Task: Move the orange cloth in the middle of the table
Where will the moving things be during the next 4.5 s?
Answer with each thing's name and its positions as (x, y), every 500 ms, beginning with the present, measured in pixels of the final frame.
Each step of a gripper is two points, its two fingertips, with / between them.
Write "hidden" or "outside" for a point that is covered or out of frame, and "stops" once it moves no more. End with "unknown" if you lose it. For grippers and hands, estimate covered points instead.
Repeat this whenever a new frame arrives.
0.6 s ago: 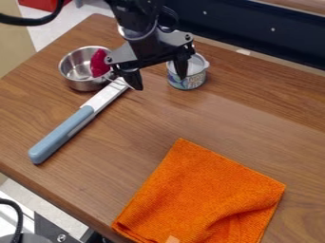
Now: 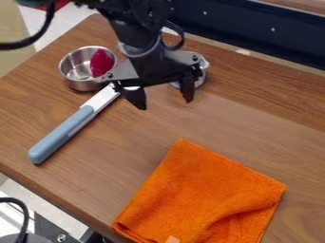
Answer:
orange cloth: (202, 204) (202, 204) (202, 204) (199, 190) (193, 167) (188, 147) (183, 138) stops
robot gripper: (143, 109)/(189, 101) (162, 149)/(193, 145) (181, 189)/(197, 189) (187, 189)/(195, 190) (182, 161)/(191, 163) (178, 137)/(186, 138) (175, 121)/(183, 122) (174, 102)/(183, 103) (173, 103)/(182, 104) (173, 125)/(182, 126)

